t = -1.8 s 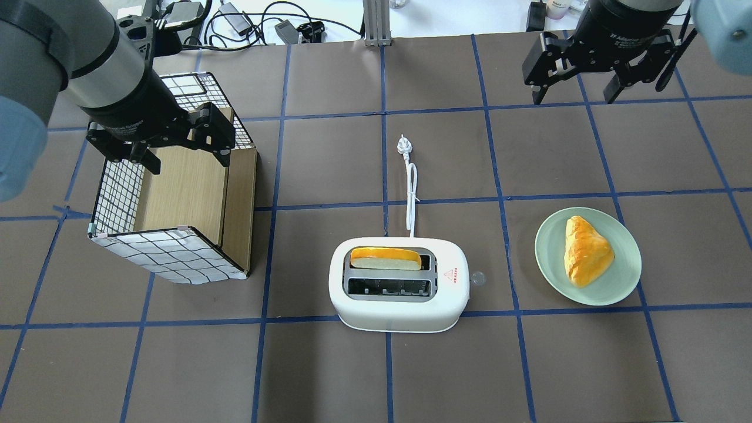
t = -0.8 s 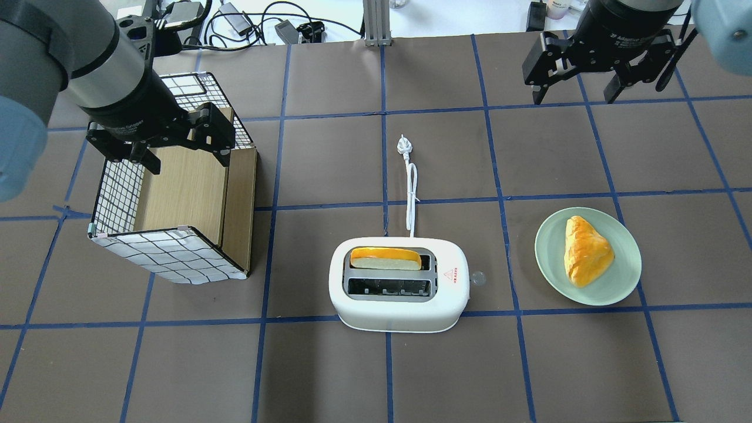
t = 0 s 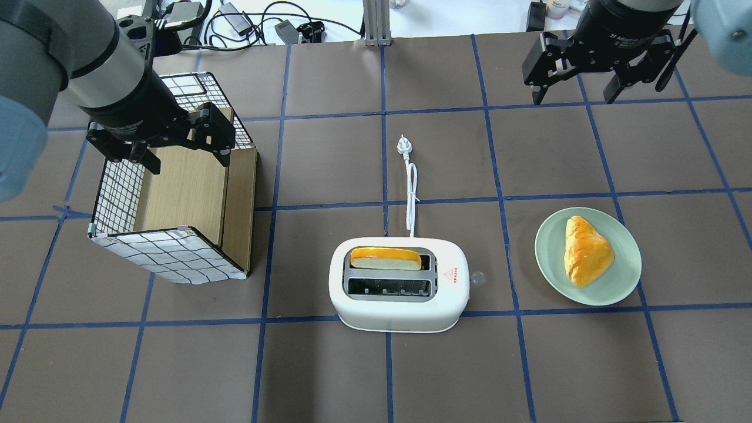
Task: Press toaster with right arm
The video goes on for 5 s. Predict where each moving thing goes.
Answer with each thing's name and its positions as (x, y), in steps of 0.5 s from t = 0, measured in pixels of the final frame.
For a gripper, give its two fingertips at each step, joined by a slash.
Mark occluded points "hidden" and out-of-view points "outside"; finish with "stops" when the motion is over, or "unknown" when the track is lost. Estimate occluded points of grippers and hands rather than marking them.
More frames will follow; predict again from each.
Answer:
robot's right gripper: (536, 107)/(596, 105) (558, 161)/(566, 161) (534, 222)/(535, 222) (517, 250)/(518, 250) (514, 263)/(514, 263) (498, 284)/(498, 284) (490, 275)/(490, 275) (483, 268)/(483, 268) (481, 275)/(481, 275) stops

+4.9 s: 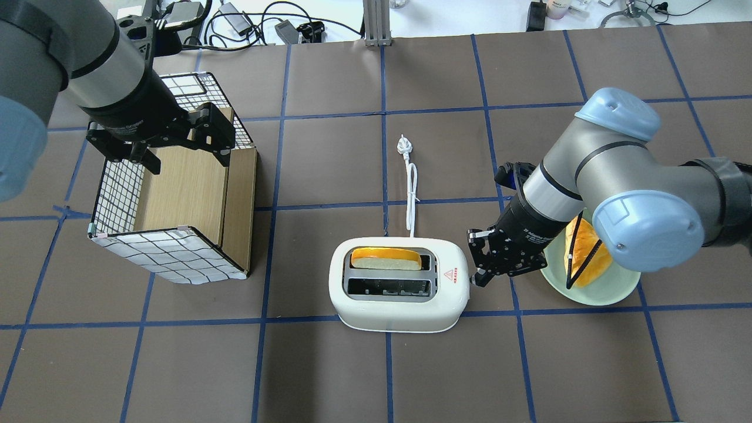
robot's right gripper: (480, 280)/(480, 280) (479, 282)/(479, 282) (477, 283)/(478, 283) (476, 287)/(476, 287) (475, 288)/(476, 289) (483, 269)/(483, 269) (500, 233)/(500, 233) (538, 169)/(539, 169) (543, 105)/(577, 104) (535, 88)/(599, 83) (536, 83)/(601, 77)

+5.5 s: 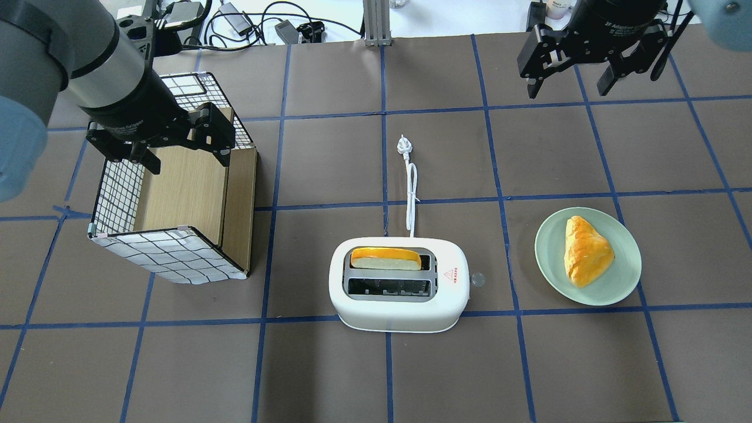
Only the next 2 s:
robot's right gripper: (529, 90)/(593, 87) (522, 96)/(584, 95) (524, 97)/(586, 95) (528, 104)/(591, 101) (529, 107)/(592, 103)

